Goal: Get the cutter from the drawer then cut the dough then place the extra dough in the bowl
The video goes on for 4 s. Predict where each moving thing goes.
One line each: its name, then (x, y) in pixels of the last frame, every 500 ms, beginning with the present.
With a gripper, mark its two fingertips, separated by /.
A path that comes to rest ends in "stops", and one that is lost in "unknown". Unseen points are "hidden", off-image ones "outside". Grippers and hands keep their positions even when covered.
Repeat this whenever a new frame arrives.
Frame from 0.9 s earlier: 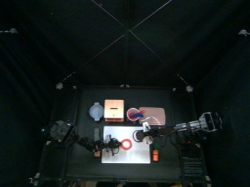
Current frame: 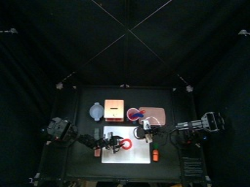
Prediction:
red dough ring: (126, 144) (126, 144) (126, 144) (123, 135) (115, 121) (103, 108) (99, 110) (97, 111) (97, 112)
robot's left gripper: (121, 138)/(122, 146) (123, 137)/(123, 145) (122, 138)/(123, 143) (122, 134)/(122, 139) (112, 116)/(114, 121) (95, 105)/(97, 109) (93, 105)/(98, 111) (92, 104)/(97, 109) (98, 107)/(102, 114)
robot's right gripper: (141, 137)/(139, 129) (140, 139)/(138, 131) (140, 139)/(138, 131) (137, 139)/(135, 131) (131, 138)/(130, 130) (131, 137)/(130, 129) (129, 137)/(129, 129) (129, 137)/(129, 129) (125, 138)/(124, 129)

